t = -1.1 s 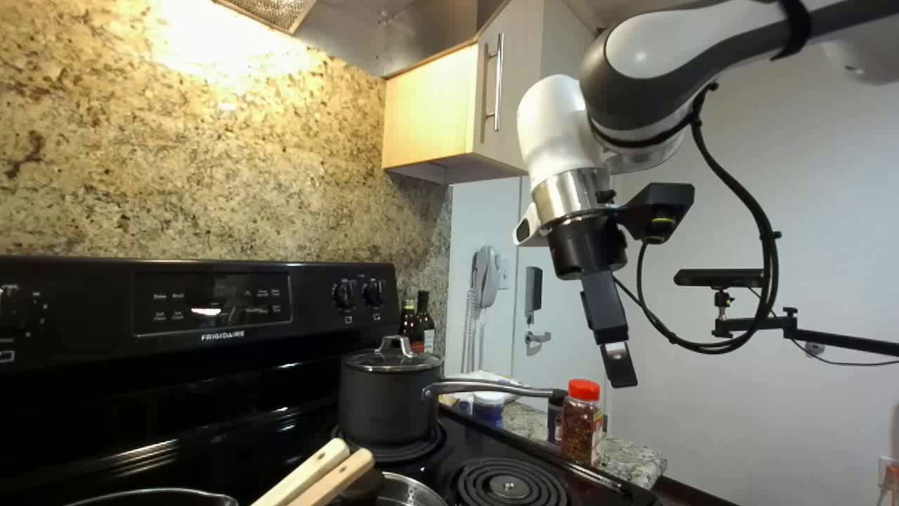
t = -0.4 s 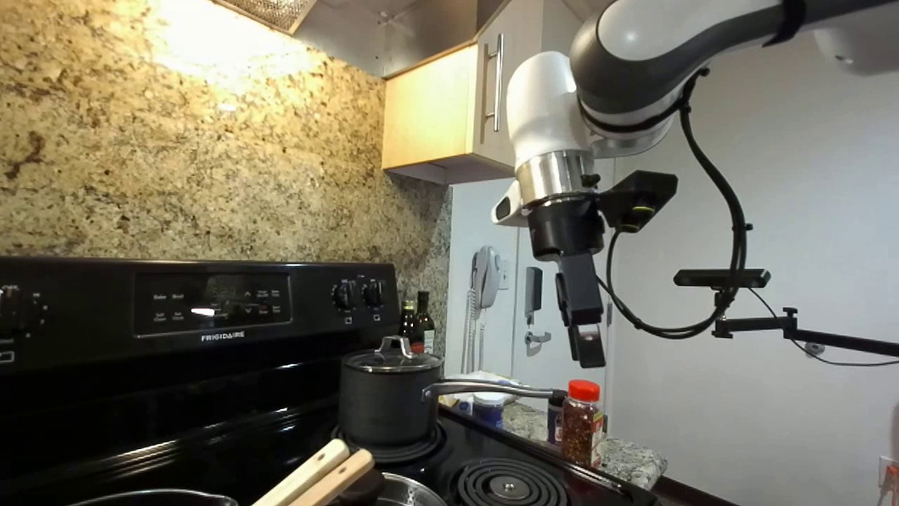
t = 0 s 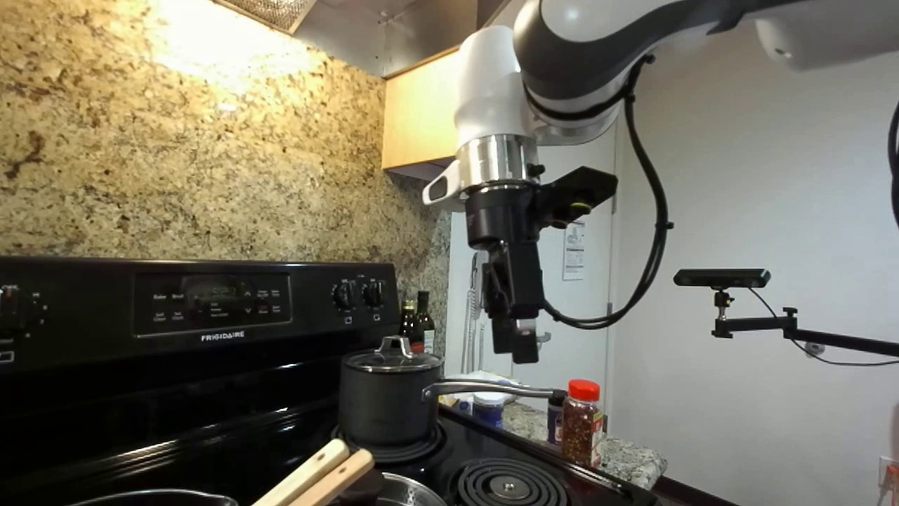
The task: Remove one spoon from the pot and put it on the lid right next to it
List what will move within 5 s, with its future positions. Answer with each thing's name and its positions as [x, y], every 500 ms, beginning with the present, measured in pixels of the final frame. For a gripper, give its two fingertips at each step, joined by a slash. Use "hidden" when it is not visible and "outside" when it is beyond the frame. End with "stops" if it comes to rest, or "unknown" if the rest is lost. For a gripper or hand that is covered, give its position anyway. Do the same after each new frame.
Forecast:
wooden spoon: [315, 493] [315, 493] [315, 493] [315, 493] [315, 493] [313, 493] [292, 492] [253, 460] [242, 429] [273, 398] [305, 367]
gripper: [508, 353]/[527, 363] [417, 368]/[447, 396] [408, 360]/[438, 388] [392, 407]/[427, 444] [360, 442]/[397, 488] [358, 453]/[382, 483] [356, 458]/[366, 471] [356, 423]/[366, 434] [388, 339]/[394, 346] [458, 331]/[459, 335] [468, 355]/[470, 360]

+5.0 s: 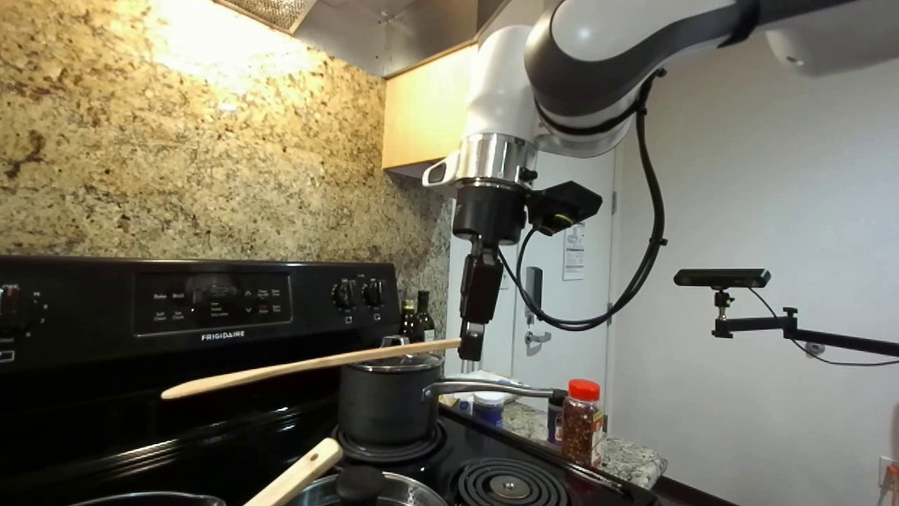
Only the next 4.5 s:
wooden spoon: [305, 367] [334, 369] [373, 420] [388, 450] [382, 463] [370, 472] [355, 475] stops
gripper: [468, 355]/[470, 360] [470, 366]/[467, 371] [511, 430]/[509, 440] [544, 457]/[544, 470] [527, 467]/[526, 482] [522, 487]/[521, 503] [515, 492]/outside [511, 472]/outside [516, 452]/[510, 496] [574, 391]/[577, 422]

